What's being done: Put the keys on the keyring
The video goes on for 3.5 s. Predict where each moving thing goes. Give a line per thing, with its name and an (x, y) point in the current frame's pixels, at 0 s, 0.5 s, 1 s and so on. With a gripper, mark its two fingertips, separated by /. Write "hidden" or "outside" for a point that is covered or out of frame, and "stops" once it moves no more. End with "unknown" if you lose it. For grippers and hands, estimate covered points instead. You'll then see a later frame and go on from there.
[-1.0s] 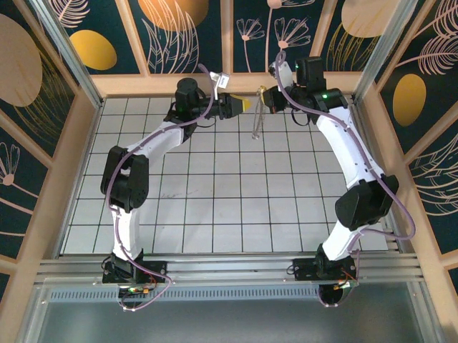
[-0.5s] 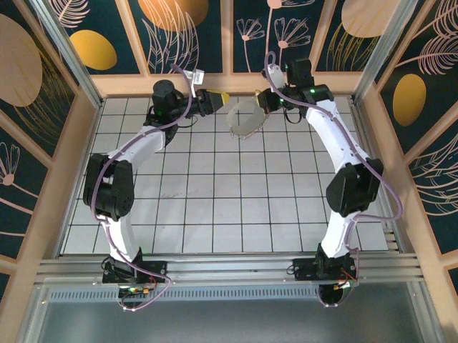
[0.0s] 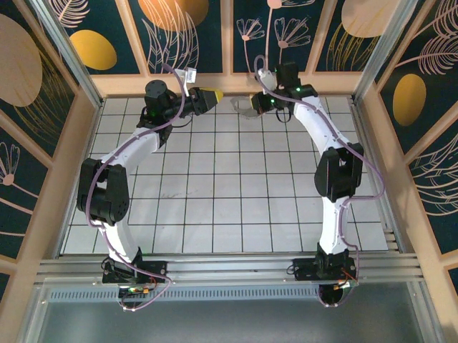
metal keyring plate with key: (246, 106) (246, 127) (245, 149) (245, 153) stops
robot's left gripper: (217, 92)/(221, 93) (217, 97)/(220, 98) (217, 98)/(219, 99) (216, 100)/(219, 102) (190, 104)/(205, 110) (134, 136)/(160, 136) (119, 166)/(144, 161) (124, 154)/(149, 151)
robot's right gripper: (253, 103)/(253, 103) (254, 152)/(254, 152) (244, 173)/(245, 173) (229, 168)/(239, 167) (272, 129)/(288, 131) (312, 142)/(335, 150) (313, 157)/(336, 163) (309, 155)/(333, 159)

